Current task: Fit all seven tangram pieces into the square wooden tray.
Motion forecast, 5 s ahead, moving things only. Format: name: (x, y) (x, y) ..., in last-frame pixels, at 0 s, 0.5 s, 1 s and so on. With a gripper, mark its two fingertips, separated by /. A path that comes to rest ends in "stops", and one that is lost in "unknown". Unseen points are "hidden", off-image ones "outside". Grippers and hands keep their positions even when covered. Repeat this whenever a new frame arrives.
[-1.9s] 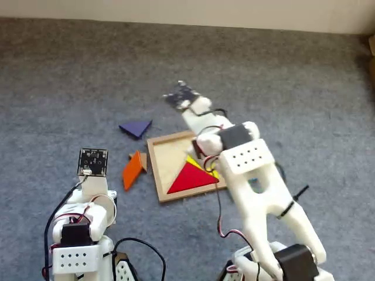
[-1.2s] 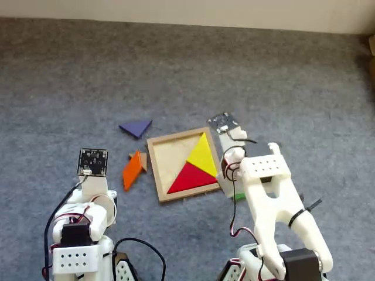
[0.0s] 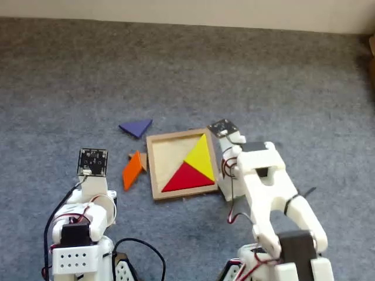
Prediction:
green square piece: hidden hidden (192, 157) (175, 151) hidden hidden hidden hidden (177, 151) stops
right gripper: (227, 197)/(246, 186) (225, 188)/(243, 177) (187, 164)/(201, 150) (170, 159)/(184, 145) (169, 159)/(182, 146) (169, 159)/(183, 145) (168, 158)/(184, 145) (168, 159)/(184, 145) (174, 154)/(192, 140) (221, 156)/(244, 148) (248, 159)/(273, 160)

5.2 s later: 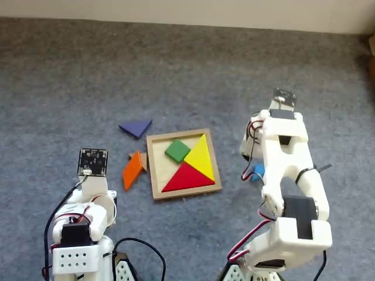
small blue triangle: (260, 172) (260, 172) (260, 172) (262, 172) (259, 164) (258, 159) hidden hidden hidden hidden (190, 140)
right gripper: (246, 158)/(272, 163) (248, 162)/(269, 174) (249, 161)/(270, 175) (255, 163)/(271, 174) (251, 157)/(269, 165) (241, 154)/(257, 156) (220, 154)/(231, 149) (199, 155)/(204, 142) (189, 151)/(192, 137) (186, 146)/(190, 134) (185, 140)/(196, 129)

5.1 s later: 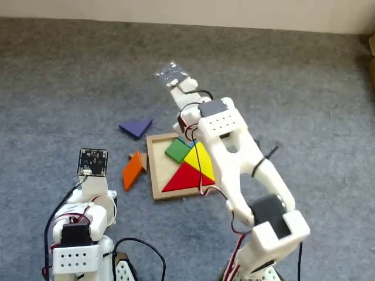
orange parallelogram: (132, 170) (132, 170) (132, 170) (132, 170) (132, 170) (132, 170) (132, 170) (132, 170) (132, 171) (129, 173) (126, 175)
left gripper: (97, 212)/(105, 212) (97, 212)/(105, 212) (97, 212)/(105, 212) (97, 212)/(105, 212) (97, 212)/(105, 212) (97, 212)/(105, 212) (93, 199)/(106, 201) (89, 185)/(107, 189) (89, 174)/(111, 180) (102, 170)/(124, 177) (115, 166)/(138, 174)
right gripper: (185, 138)/(197, 128) (203, 164)/(217, 156) (223, 193)/(236, 188) (231, 212)/(244, 208) (238, 219)/(247, 216) (246, 210)/(254, 209) (246, 210)/(254, 209) stops

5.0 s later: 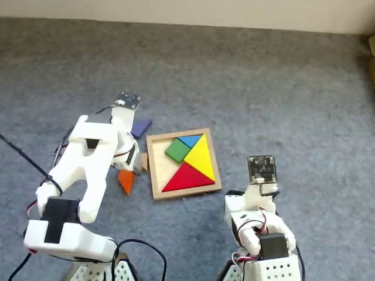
small tan triangle: (141, 160) (141, 160) (141, 160) (139, 160) (132, 160) (129, 159) (131, 155) (131, 139) (130, 135) (130, 136) (129, 139)
left gripper: (115, 166)/(138, 174) (117, 163)/(140, 169) (122, 159)/(145, 163) (124, 159)/(148, 165) (117, 159)/(141, 164) (114, 160)/(139, 162) (120, 153)/(140, 157) (124, 138)/(149, 143) (123, 133)/(147, 140) (121, 132)/(142, 140) (120, 135)/(138, 144)

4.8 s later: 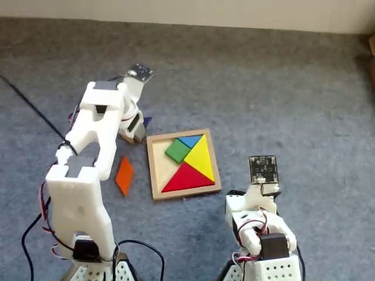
small tan triangle: (129, 136) (126, 146) (123, 144) (145, 155) (160, 161) (163, 162) (165, 163) (168, 163) (172, 163) stops
left gripper: (120, 131)/(139, 140) (119, 142)/(134, 151) (117, 140)/(132, 150) (139, 152)/(156, 158) (153, 160)/(171, 161) (155, 162)/(173, 161) (158, 161)/(179, 157) (162, 161)/(188, 156) (166, 162)/(196, 155) (169, 160)/(203, 152) (170, 150)/(206, 141)

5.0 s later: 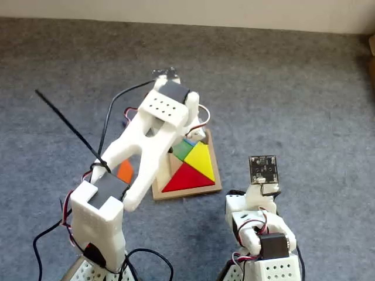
orange parallelogram: (124, 176) (124, 176) (124, 176) (124, 176) (124, 176) (124, 177) (122, 173) (122, 171) (122, 174) (116, 172) (121, 176)
left gripper: (170, 150)/(206, 141) (158, 139)/(195, 129) (143, 132)/(179, 118) (114, 161)/(153, 157) (103, 177)/(140, 183) (105, 179)/(139, 188) (112, 174)/(131, 180) (113, 170)/(133, 175) (113, 171)/(137, 179) (110, 170)/(135, 181) (112, 172)/(128, 179)

